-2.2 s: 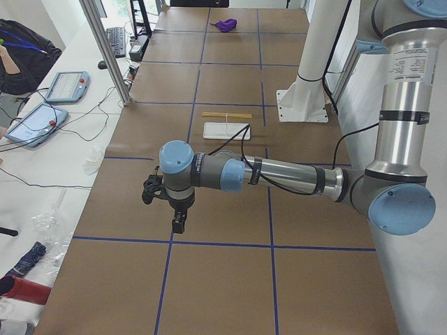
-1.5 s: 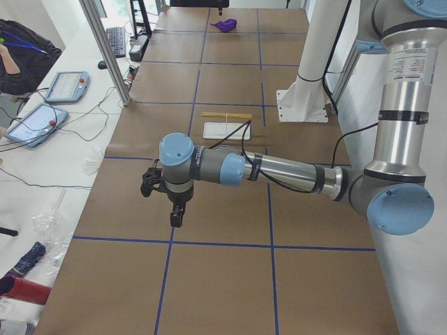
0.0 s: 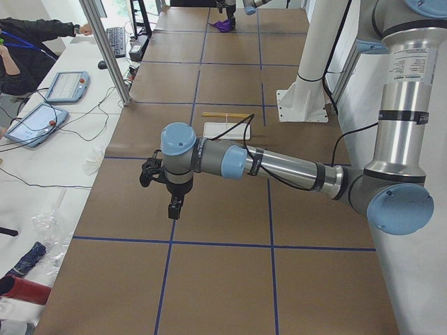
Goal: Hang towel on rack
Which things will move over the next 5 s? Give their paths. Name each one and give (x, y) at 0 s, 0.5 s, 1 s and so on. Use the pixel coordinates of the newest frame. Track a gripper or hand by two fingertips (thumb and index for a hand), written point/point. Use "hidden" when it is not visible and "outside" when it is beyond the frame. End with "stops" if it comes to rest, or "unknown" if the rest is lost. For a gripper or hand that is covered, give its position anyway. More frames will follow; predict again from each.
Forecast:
purple towel: (224, 26) (224, 26) (215, 17) (206, 6) (202, 23) (199, 40) (205, 49) (214, 56) (223, 62) stops
hand on the right: (88, 34)/(93, 31) (88, 35)/(93, 32) (71, 43)/(78, 43) (53, 53)/(61, 55) (47, 63)/(54, 65) (42, 73)/(48, 76) (46, 70)/(50, 73) (51, 64)/(55, 66) (57, 57)/(60, 59) outside outside
robot's left gripper: (177, 216)/(184, 193) (175, 215)/(183, 192) (173, 213)/(181, 190) (165, 200)/(174, 178) (152, 179)/(162, 158) (160, 152)/(166, 132) (175, 115)/(177, 95) (192, 83)/(189, 63) (206, 68)/(201, 49) (212, 69)/(206, 51) (215, 69)/(209, 51)
robot's right gripper: (233, 30)/(230, 24) (231, 30)/(229, 26) (226, 24)/(225, 23) (212, 8)/(212, 7) (196, 16)/(195, 15) (199, 41)/(198, 40) (223, 63)/(222, 62) (231, 67)/(230, 66) stops

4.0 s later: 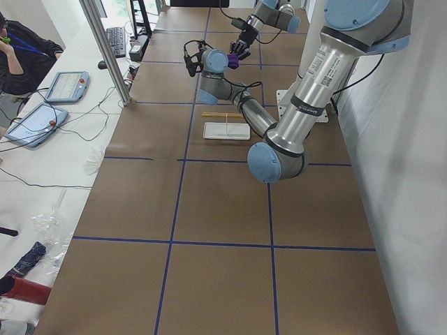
purple towel: (223, 62) (223, 62) (224, 62) (224, 61) (224, 62) (221, 72) (219, 81) (218, 89) (232, 86) (216, 82) (228, 89)
hand on the left: (5, 43)/(1, 38) (3, 44)/(0, 40) (2, 46)/(0, 42) (1, 46)/(0, 43) (3, 47)/(2, 44) (13, 52)/(15, 48) (23, 56)/(27, 53) (33, 61)/(40, 58) (42, 70)/(49, 71) (30, 55)/(40, 58) (31, 55)/(40, 58)
hand on the right: (57, 57)/(60, 59) outside outside outside outside outside outside (34, 58)/(40, 64) (29, 67)/(36, 71) (32, 76)/(39, 80) (32, 77)/(39, 80)
robot's left gripper: (206, 68)/(200, 49) (212, 69)/(206, 51) (215, 69)/(209, 51) (214, 65)/(211, 54) (215, 66)/(212, 56) (215, 61)/(215, 60) (216, 60)/(215, 60) (216, 59)/(216, 59) (215, 54)/(215, 54) (216, 52)/(216, 51) (220, 64)/(220, 64)
robot's right gripper: (232, 66)/(230, 65) (232, 66)/(230, 65) (232, 66)/(230, 65) (231, 65)/(230, 64) (231, 64)/(230, 63) (231, 64)/(230, 63) (232, 63)/(228, 61) (238, 60)/(227, 54) (228, 48)/(219, 41) (210, 28)/(205, 21) (206, 14)/(202, 7)

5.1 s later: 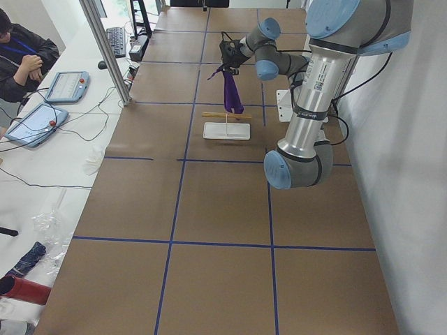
purple towel: (231, 91) (225, 108) (222, 118) (221, 123) stops
robot's left gripper: (220, 69)/(220, 69) (216, 98)/(216, 97) (212, 126)/(211, 126) (211, 140)/(209, 134) (209, 141)/(206, 128) (188, 149)/(191, 138) (168, 174)/(177, 162) (162, 221)/(173, 201) (167, 245)/(175, 220) (177, 243)/(183, 217) (188, 242)/(191, 216)
robot's right gripper: (206, 13)/(202, 6) (207, 12)/(203, 5) (207, 13)/(203, 6) (207, 14)/(203, 6) (209, 14)/(206, 7) (210, 13)/(208, 6) (211, 9)/(210, 3) (211, 9)/(211, 3) (211, 7)/(212, 2) stops

